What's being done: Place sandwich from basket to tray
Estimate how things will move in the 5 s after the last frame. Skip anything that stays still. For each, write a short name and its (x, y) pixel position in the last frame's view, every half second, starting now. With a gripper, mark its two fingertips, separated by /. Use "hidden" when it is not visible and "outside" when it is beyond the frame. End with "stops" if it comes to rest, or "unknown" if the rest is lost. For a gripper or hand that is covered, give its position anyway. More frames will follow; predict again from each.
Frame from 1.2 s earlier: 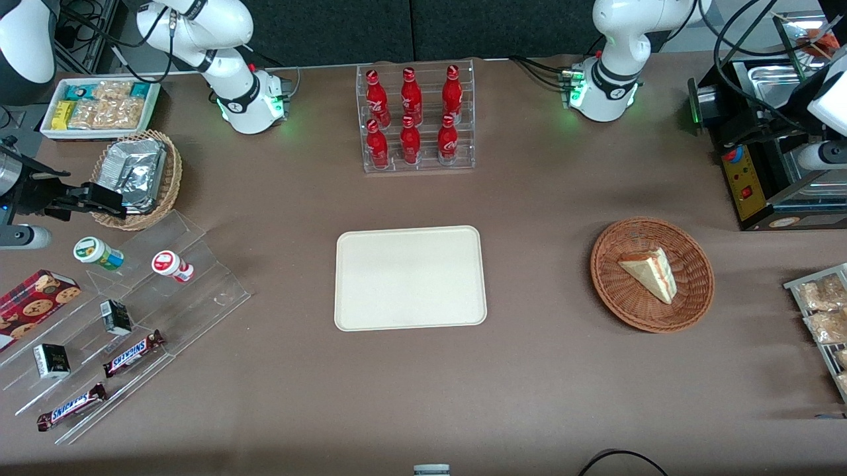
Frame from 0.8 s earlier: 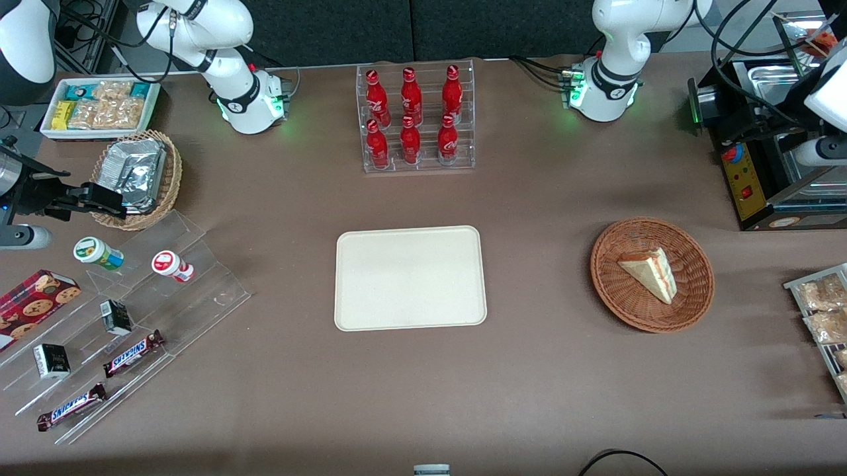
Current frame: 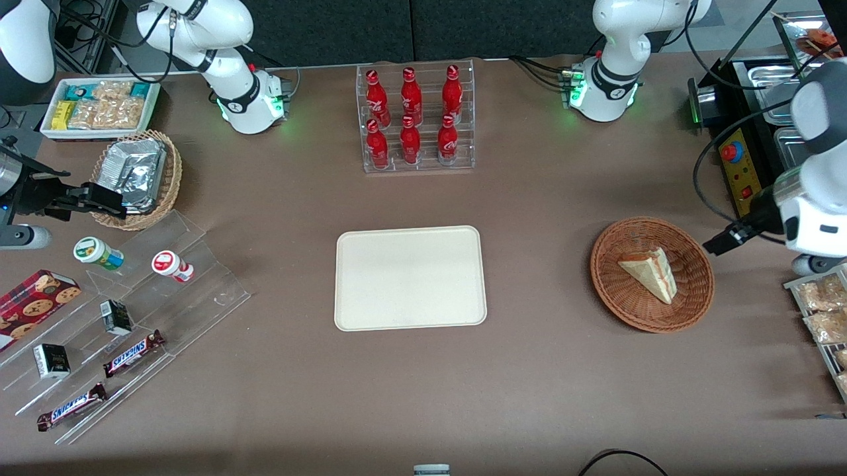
triangular sandwich: (651, 272) (651, 272) (651, 272) (652, 272) (655, 272) (658, 271) (649, 270) (590, 268) (490, 275) (440, 278) (433, 276)
gripper: (711, 246)/(747, 221) (674, 261)/(701, 235) (657, 258)/(681, 234) (651, 267)/(673, 243) (643, 273)/(664, 250) (647, 268)/(656, 258) (657, 255)/(662, 251) (585, 244)/(592, 241) (476, 249)/(483, 248) (433, 258)/(440, 257) (430, 260)/(437, 259)

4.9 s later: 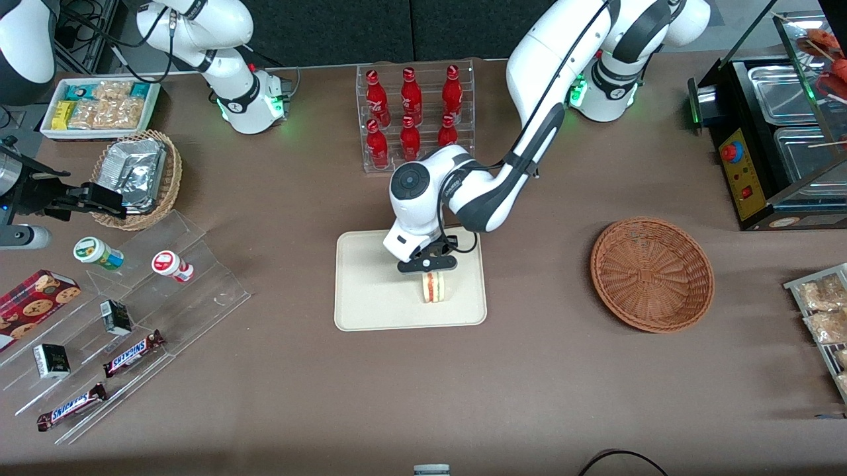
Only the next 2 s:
gripper: (430, 260)/(437, 259) (419, 264)/(442, 260) (449, 268)/(489, 253) (547, 234)/(594, 212) (645, 192)/(698, 177)

